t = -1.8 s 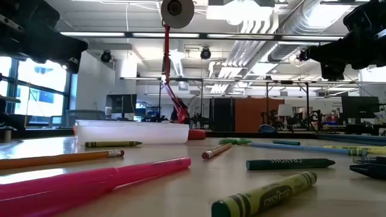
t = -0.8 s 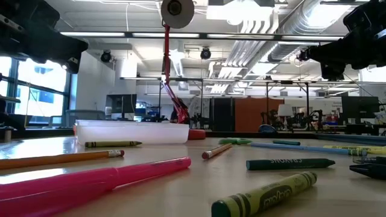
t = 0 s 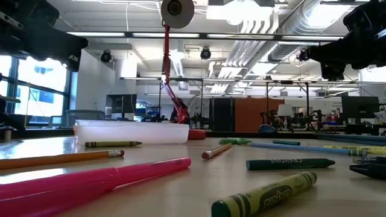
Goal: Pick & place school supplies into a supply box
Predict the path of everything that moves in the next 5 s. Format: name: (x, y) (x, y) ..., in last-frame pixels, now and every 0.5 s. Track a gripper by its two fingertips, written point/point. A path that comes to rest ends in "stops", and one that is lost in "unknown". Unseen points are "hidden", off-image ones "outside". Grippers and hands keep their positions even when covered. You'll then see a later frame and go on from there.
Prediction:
robot's left gripper: (88, 44)/(85, 42) (83, 45)/(80, 43) (94, 28)/(92, 26) (101, 36)/(96, 31) (102, 26)/(100, 20) (102, 34)/(102, 28) (101, 36)/(102, 31) (102, 50)/(103, 47) (102, 59)/(102, 58) stops
robot's right gripper: (309, 53)/(309, 53) (309, 54)/(309, 54) (309, 54)/(309, 54) (309, 54)/(309, 54) (309, 51)/(309, 51) outside (311, 7)/(311, 7) (312, 40)/(312, 40) (298, 29)/(298, 29) (275, 47)/(275, 47) (264, 66)/(264, 66)

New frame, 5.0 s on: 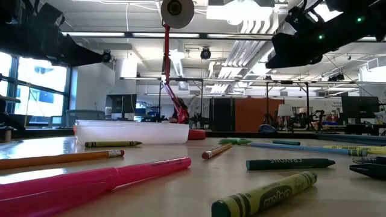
robot's right gripper: (264, 66)/(264, 66) (263, 75)/(263, 75) (275, 104)/(275, 104) (280, 112)/(280, 112) (279, 110)/(279, 110) (284, 125)/(284, 125) (275, 122)/(275, 122) (277, 121)/(277, 121) (287, 129)/(289, 129) (294, 131)/(300, 133) (290, 129)/(296, 131)

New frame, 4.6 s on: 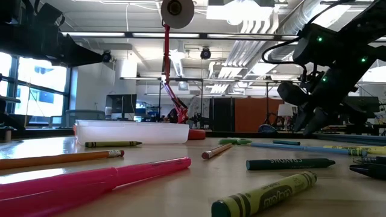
teal crayon: (286, 143) (286, 143) (286, 143) (286, 143) (278, 130) (256, 99) (179, 84) (145, 107) (142, 120) hidden hidden
robot's right gripper: (294, 132)/(300, 134) (289, 129)/(295, 130) (282, 123)/(287, 125) (282, 143)/(287, 143) (284, 152)/(287, 152) (256, 112)/(257, 112) (165, 65)/(165, 65) (132, 112)/(133, 112) (141, 120)/(141, 119) (143, 125)/(143, 125) (148, 124)/(148, 124)

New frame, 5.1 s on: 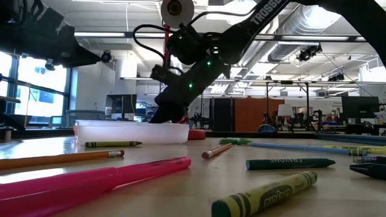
robot's left gripper: (96, 60)/(100, 58) (99, 56)/(102, 51) (107, 39)/(108, 35) (120, 33)/(121, 31) (117, 39)/(118, 33) (104, 49)/(104, 40) (80, 74)/(81, 64) (46, 67)/(47, 58) (41, 84)/(42, 79) outside outside
robot's right gripper: (148, 124)/(149, 123) (144, 117)/(147, 115) (146, 91)/(149, 90) (164, 86)/(167, 84) (177, 85)/(180, 83) (172, 75)/(176, 74) (174, 76)/(177, 74) (176, 78)/(179, 76) (192, 70)/(194, 68) (205, 68)/(207, 67) (204, 69)/(207, 67)

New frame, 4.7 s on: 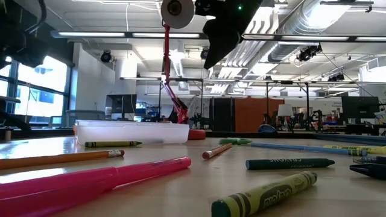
green pencil: hidden hidden (12, 150) (42, 150) (70, 146) (76, 146) (75, 149) (79, 148) (86, 147) (90, 146) (90, 146)
robot's left gripper: outside outside outside (77, 149)/(78, 148) (131, 141)/(133, 141) (126, 137)/(128, 136) (96, 135)/(97, 132) (60, 116)/(59, 114) (57, 142)/(55, 143) (62, 117)/(60, 120) (72, 108)/(72, 109)
robot's right gripper: (205, 69)/(207, 67) (204, 69)/(207, 67) (204, 69)/(207, 67) (204, 69)/(207, 67) (205, 69)/(207, 67) (205, 69)/(207, 67) (205, 69)/(207, 67) (204, 69)/(207, 67) (204, 69)/(207, 67) (202, 70)/(205, 69) (217, 100)/(212, 100)

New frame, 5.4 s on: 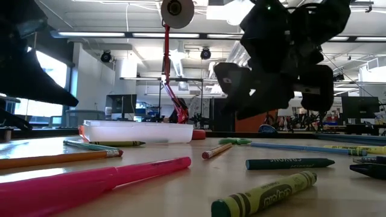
orange pencil: (218, 151) (216, 151) (209, 144) (204, 117) (168, 120) (131, 123) hidden hidden hidden hidden hidden
white plastic supply box: (137, 132) (137, 132) (137, 132) (136, 132) (132, 132) (128, 131) stops
robot's left gripper: (77, 102)/(78, 102) (92, 92)/(94, 91) (98, 69)/(99, 68) (101, 59)/(103, 57) (96, 16)/(95, 10) (94, 10)/(92, 4) (94, 10)/(92, 4) (92, 12)/(89, 5) stops
robot's right gripper: (234, 117)/(222, 114) (219, 157)/(206, 153) (215, 179)/(214, 179) (167, 74)/(167, 73) (135, 100)/(135, 100) (123, 124)/(123, 123) (123, 127)/(122, 123) (143, 118)/(142, 114) (157, 125)/(156, 122) (159, 126)/(158, 124) (158, 129)/(157, 128)

